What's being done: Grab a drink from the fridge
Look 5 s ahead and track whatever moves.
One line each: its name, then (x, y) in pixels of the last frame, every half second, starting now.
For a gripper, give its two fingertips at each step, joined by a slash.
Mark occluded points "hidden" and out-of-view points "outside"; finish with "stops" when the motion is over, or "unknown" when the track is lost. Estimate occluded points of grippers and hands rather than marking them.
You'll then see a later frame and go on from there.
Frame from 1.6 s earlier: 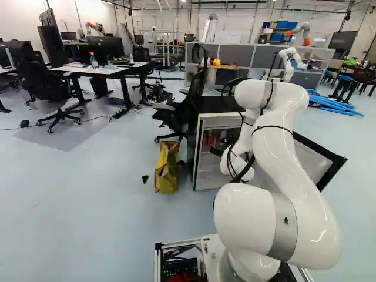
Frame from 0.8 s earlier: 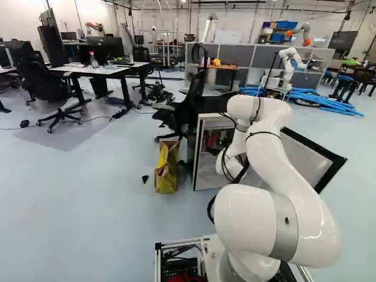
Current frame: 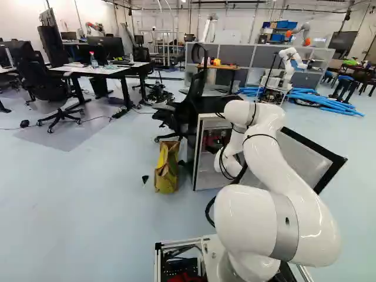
robot's right gripper: (206, 143)/(221, 142) (206, 143)/(221, 142) (207, 143)/(219, 142) (208, 143)/(219, 142) (207, 145)/(218, 144) (205, 144)/(216, 143) (204, 142)/(214, 141) stops

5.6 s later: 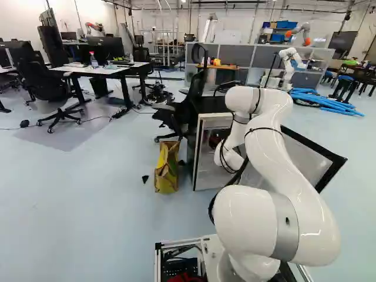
red soda can: (214, 140) (217, 140) (219, 140) (222, 140) (225, 139) (227, 136) (230, 131) (234, 125) (237, 118) (238, 109) (237, 102)
robot's right gripper: (209, 139)/(215, 139) (211, 139)/(218, 139) (213, 140)/(220, 139) (216, 140)/(223, 140) (219, 139)/(227, 140) (221, 136)/(229, 136) (224, 131)/(232, 131) (227, 123)/(235, 123) (232, 115)/(239, 115) (232, 107)/(240, 107) (231, 100)/(238, 99)

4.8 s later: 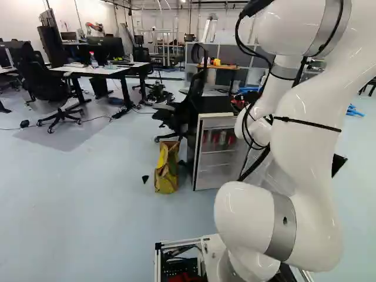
red soda can: (238, 104) (236, 100) stops
robot's right gripper: (232, 102)/(239, 102) (230, 98)/(237, 97) (228, 98)/(235, 97) (227, 98)/(234, 97) (226, 98)/(233, 97) (229, 100)/(236, 100) (230, 101)/(237, 101) (225, 102)/(243, 101) (227, 104)/(247, 104) (232, 109)/(253, 109) (241, 114)/(264, 115)

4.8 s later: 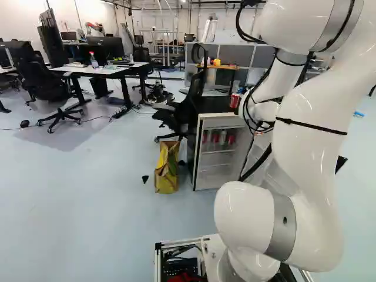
robot's right gripper: (237, 113)/(259, 114) (248, 115)/(272, 118) (259, 117)/(286, 121) (272, 118)/(300, 125) (281, 117)/(310, 125) (287, 116)/(316, 126) (291, 116)/(319, 127) (292, 120)/(319, 132) (294, 121)/(320, 135) (296, 120)/(321, 133) (292, 123)/(316, 137)

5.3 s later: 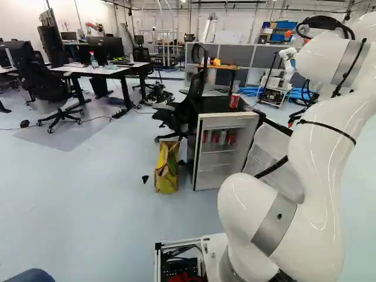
black mini fridge door with white lining: (287, 167) (287, 167) (287, 167) (287, 167) (283, 168) (278, 170) (272, 171) (265, 172) (257, 172) (248, 172) (241, 171)
robot's right gripper: (288, 128)/(312, 142) (287, 130)/(310, 144) (287, 130)/(310, 145) (287, 132)/(310, 146) (287, 133)/(311, 148) (286, 135)/(310, 150) (282, 137)/(307, 153) (278, 140)/(303, 156) (272, 142)/(298, 160) (264, 144)/(290, 161) (256, 146)/(283, 162)

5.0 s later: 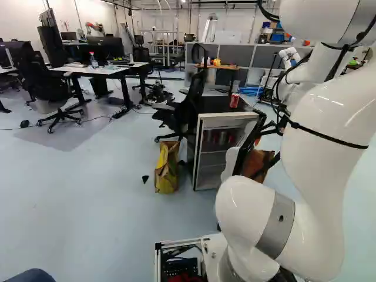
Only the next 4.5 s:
black mini fridge door with white lining: (241, 171) (238, 169) (234, 168) (232, 166) (230, 164) (230, 162) (229, 161) (229, 159) (228, 157) (228, 156)
robot's right gripper: (256, 146)/(283, 162) (248, 148)/(276, 162) (241, 149)/(269, 159) (235, 148)/(263, 154) (230, 143)/(256, 147) (226, 139)/(251, 142) (223, 135)/(247, 137) (220, 132)/(243, 133) (218, 129)/(241, 130) (219, 128)/(241, 128)

